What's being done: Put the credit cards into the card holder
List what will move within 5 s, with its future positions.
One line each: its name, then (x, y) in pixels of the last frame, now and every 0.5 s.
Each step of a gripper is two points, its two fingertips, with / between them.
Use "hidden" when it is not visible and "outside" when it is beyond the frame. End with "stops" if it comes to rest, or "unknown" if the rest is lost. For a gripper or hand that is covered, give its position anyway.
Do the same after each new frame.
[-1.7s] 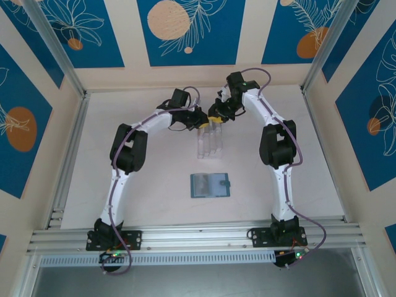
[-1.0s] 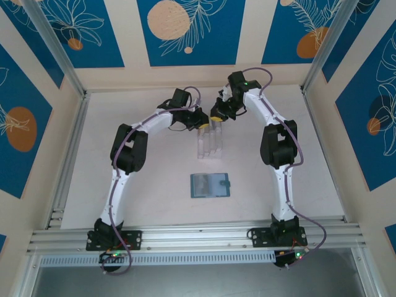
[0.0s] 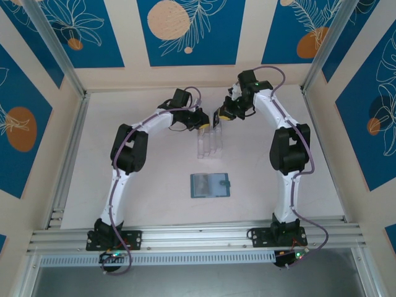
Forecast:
black credit card: (216, 118) (217, 120) (218, 122) (218, 130) (217, 160) (216, 176) (215, 182) (213, 183) stops
robot's left gripper: (211, 125)/(211, 125) (211, 125)/(211, 125) (206, 122)/(207, 121) (191, 133)/(195, 131) (191, 168)/(201, 169) (189, 180)/(198, 182) stops
robot's right gripper: (219, 117)/(219, 117) (222, 117)/(222, 117) (223, 115)/(223, 115) (222, 129)/(223, 129) (222, 163)/(222, 163) (223, 177)/(223, 177) (220, 182)/(220, 182) (219, 184)/(219, 184) (218, 184)/(219, 185) (217, 183)/(217, 184) (216, 183)/(216, 183)

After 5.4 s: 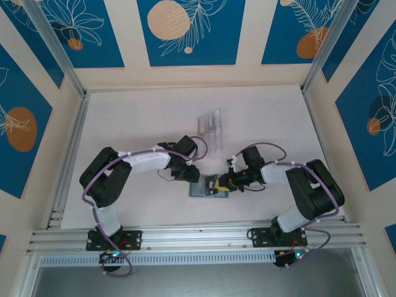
black credit card: (212, 185) (211, 186) (212, 188) (213, 190) (211, 189) (210, 185) (206, 184) (203, 184) (202, 184) stops
robot's right gripper: (216, 187)/(216, 187) (216, 188)/(216, 188) (218, 190)/(218, 190) (217, 192)/(217, 192) (216, 192)/(216, 192) (215, 186)/(215, 186) (212, 186)/(212, 186) (207, 187)/(207, 187) (205, 185)/(209, 187) (207, 186)/(209, 187) (205, 186)/(206, 187)

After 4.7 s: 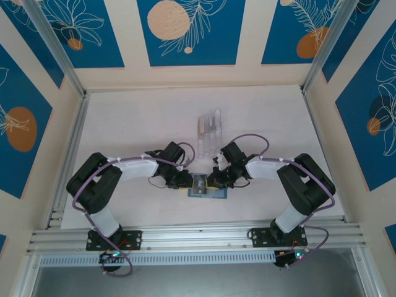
blue card holder wallet: (207, 186) (207, 186) (207, 186) (207, 185) (202, 183) (200, 181) (200, 181) (200, 181) (200, 181) (198, 182) (212, 173)
robot's left gripper: (189, 187)/(192, 187) (189, 188)/(192, 187) (189, 188)/(192, 187) (189, 188)/(192, 188) (189, 188)/(192, 187) (186, 188)/(191, 187) (164, 188)/(170, 185) (177, 171)/(183, 171) (196, 178)/(201, 179) (191, 183)/(195, 183) (186, 180)/(192, 179)
robot's right gripper: (207, 186)/(207, 186) (205, 185)/(210, 186) (216, 183)/(228, 183) (228, 184)/(228, 184) (208, 177)/(208, 177) (190, 178)/(194, 179) (183, 173)/(194, 174) (192, 162)/(204, 164) (211, 176)/(222, 179) (203, 183)/(213, 186) (207, 180)/(207, 180)

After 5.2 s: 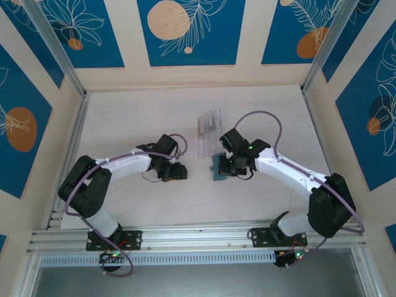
blue card holder wallet: (221, 166) (223, 176) (221, 181) stops
robot's left gripper: (177, 179)/(185, 178) (172, 181)/(181, 180) (166, 182)/(176, 180) (196, 179)/(207, 181) (197, 182)/(208, 184) (197, 182)/(208, 186) (201, 177)/(213, 180) stops
robot's right gripper: (223, 172)/(223, 172) (232, 182)/(234, 182) (206, 178)/(216, 175) (229, 176)/(235, 175) (234, 177)/(236, 176) (235, 177)/(235, 177) (235, 177)/(235, 177) (231, 176)/(231, 176) (225, 177)/(225, 177) (221, 182)/(221, 182) (228, 173)/(233, 173)

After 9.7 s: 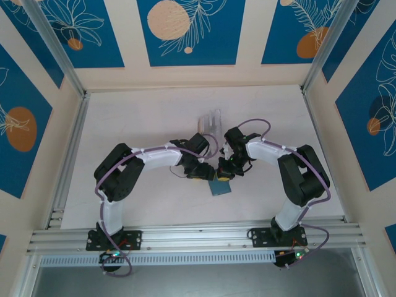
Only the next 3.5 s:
robot's left gripper: (202, 179)/(212, 180) (202, 179)/(212, 180) (202, 179)/(212, 180) (201, 178)/(211, 179) (162, 149)/(181, 147) (118, 144)/(141, 141) (109, 147)/(131, 145) (114, 143)/(136, 143)
robot's right gripper: (219, 179)/(219, 179) (219, 180)/(219, 180) (219, 180)/(219, 180) (218, 179)/(221, 179) (210, 153)/(229, 156) (269, 133)/(290, 142) (259, 139)/(280, 143) (254, 137)/(274, 138)

